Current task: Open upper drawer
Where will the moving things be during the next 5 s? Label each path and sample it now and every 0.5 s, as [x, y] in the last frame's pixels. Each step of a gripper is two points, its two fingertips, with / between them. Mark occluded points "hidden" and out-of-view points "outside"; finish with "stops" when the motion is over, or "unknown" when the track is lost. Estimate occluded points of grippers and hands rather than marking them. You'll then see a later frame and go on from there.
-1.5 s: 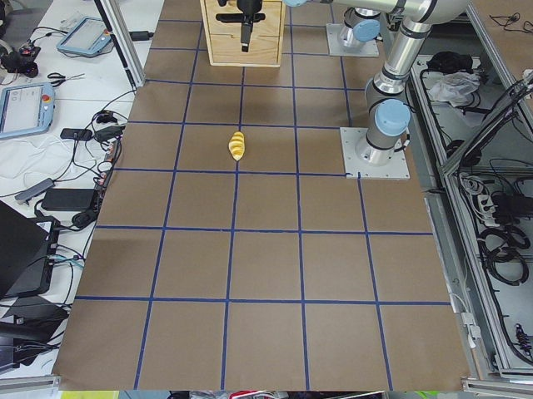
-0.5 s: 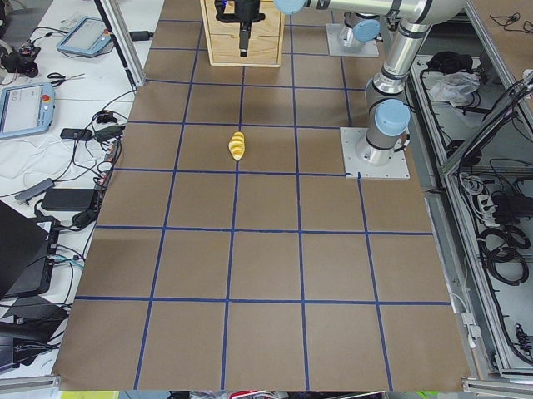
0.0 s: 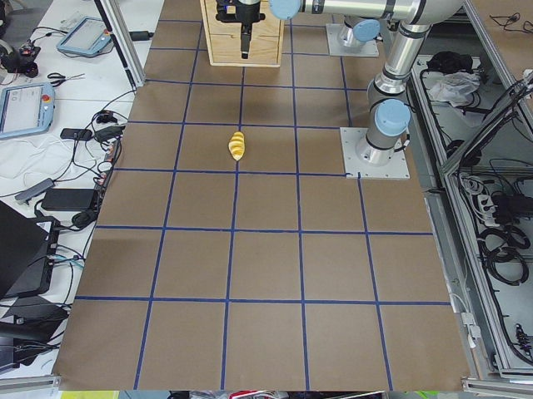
black gripper: [245, 58]/[245, 54] [244, 51]/[244, 47] [244, 44]/[244, 40] stops

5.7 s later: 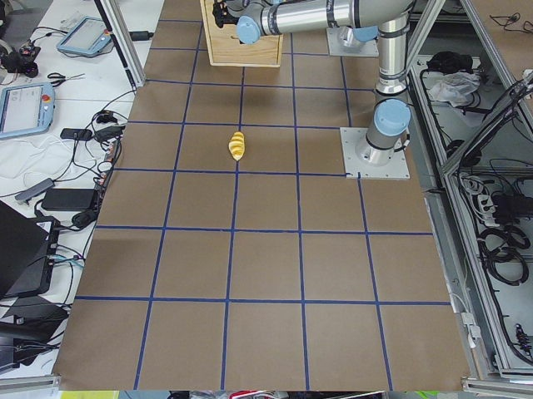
wooden drawer with black handle: [243, 15] [243, 15] [243, 17] [243, 18] [243, 20] [243, 21] [243, 22] [242, 24] stops
black gripper: [242, 43]/[242, 40] [239, 45]/[239, 41] [238, 47]/[238, 44] [238, 49]/[238, 46] [237, 51]/[237, 48] [236, 53]/[236, 49] [234, 54]/[234, 50] [232, 55]/[232, 52] [231, 57]/[232, 53] stops

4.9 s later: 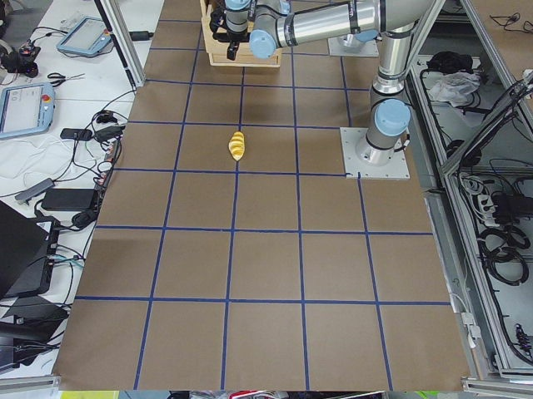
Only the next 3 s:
black gripper: [231, 60]/[231, 57] [230, 60]/[230, 56] [230, 59]/[230, 56] [230, 59]/[230, 56] [237, 57]/[237, 53] [244, 54]/[244, 51] [249, 52]/[249, 49]

